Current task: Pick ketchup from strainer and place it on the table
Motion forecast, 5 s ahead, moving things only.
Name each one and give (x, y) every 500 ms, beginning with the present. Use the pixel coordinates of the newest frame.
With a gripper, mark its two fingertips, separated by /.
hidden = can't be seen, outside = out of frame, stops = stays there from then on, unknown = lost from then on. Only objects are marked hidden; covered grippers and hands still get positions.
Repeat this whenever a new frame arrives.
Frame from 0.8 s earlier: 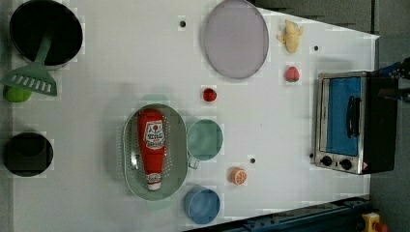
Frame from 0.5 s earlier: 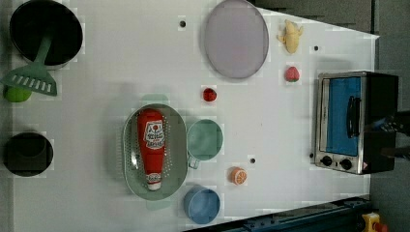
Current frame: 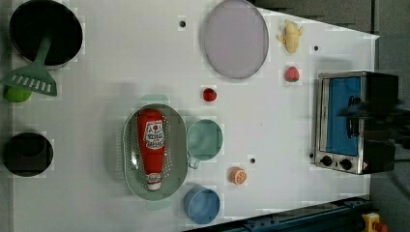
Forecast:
red ketchup bottle: (152, 145) (152, 145) (152, 145) (152, 145) (150, 145) (150, 143) (168, 141) (206, 124) (253, 104) (301, 100) (297, 116)
black robot gripper: (338, 112)/(352, 124) (226, 130)/(232, 130) (184, 137)/(192, 139) (147, 144)/(158, 148) (138, 147)/(157, 149) (137, 144)/(154, 145) (156, 142)/(169, 145) (194, 124)/(207, 128) (244, 100)/(258, 107) (294, 92)/(310, 106) (290, 110)/(305, 122)

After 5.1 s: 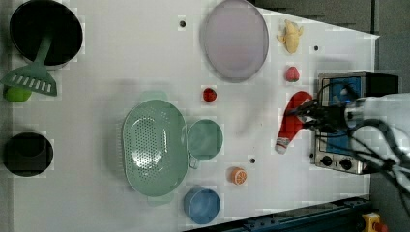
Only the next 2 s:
red ketchup bottle: (293, 119) (266, 126) (263, 125) (261, 124) (259, 124)
black robot gripper: (286, 113)/(301, 126) (258, 118)/(274, 132) outside outside outside

